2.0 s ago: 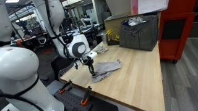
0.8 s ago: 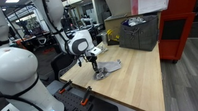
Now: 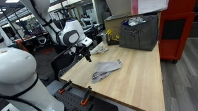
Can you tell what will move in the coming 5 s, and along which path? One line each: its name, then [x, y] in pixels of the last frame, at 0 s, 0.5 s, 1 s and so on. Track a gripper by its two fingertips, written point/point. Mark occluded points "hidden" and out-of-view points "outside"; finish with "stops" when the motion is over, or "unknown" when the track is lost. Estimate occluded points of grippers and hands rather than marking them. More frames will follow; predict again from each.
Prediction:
grey cloth: [105, 70] [105, 70] [105, 70] [105, 69] [103, 68] [102, 68] [102, 68] [102, 68] [101, 67] [98, 66] [96, 65]
gripper: [91, 61]/[90, 56] [96, 61]/[96, 59] [102, 61]/[102, 61] [99, 64]/[99, 64] [97, 64]/[97, 64] [88, 58]/[88, 58] [93, 57]/[93, 57] [100, 58]/[100, 58] [98, 64]/[98, 64] [98, 65]/[97, 65] [92, 61]/[92, 61]

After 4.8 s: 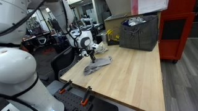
gripper: [94, 62]/[94, 62] [92, 61]/[92, 61] [93, 59]/[93, 59] [93, 56]/[93, 56] [96, 57]/[96, 57] [95, 58]/[93, 56] [97, 58]/[94, 55] [107, 51]/[101, 49] [109, 52]/[102, 52] [111, 55]/[104, 55] [111, 58]/[104, 58]

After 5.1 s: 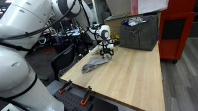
grey cloth: [95, 64] [99, 61] [104, 58] [108, 55] [108, 56] [107, 58] [105, 58] stops
gripper: [111, 59]/[104, 59] [107, 59]/[104, 59] [110, 55]/[109, 55] [115, 47]/[115, 47] [114, 47]/[113, 47] [108, 50]/[108, 50] [102, 52]/[101, 52] [102, 54]/[99, 54] [102, 50]/[96, 50] [101, 49]/[96, 48] [101, 51]/[100, 51]

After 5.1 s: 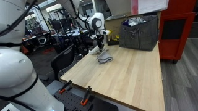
gripper: [101, 52]/[101, 51] [99, 58]/[99, 58] [99, 61]/[99, 61] [100, 59]/[100, 59] [100, 52]/[100, 52] [99, 45]/[99, 45] [97, 41]/[97, 41] [97, 33]/[94, 33] [97, 29]/[89, 30] [94, 29]/[84, 29] [91, 26]/[82, 25]

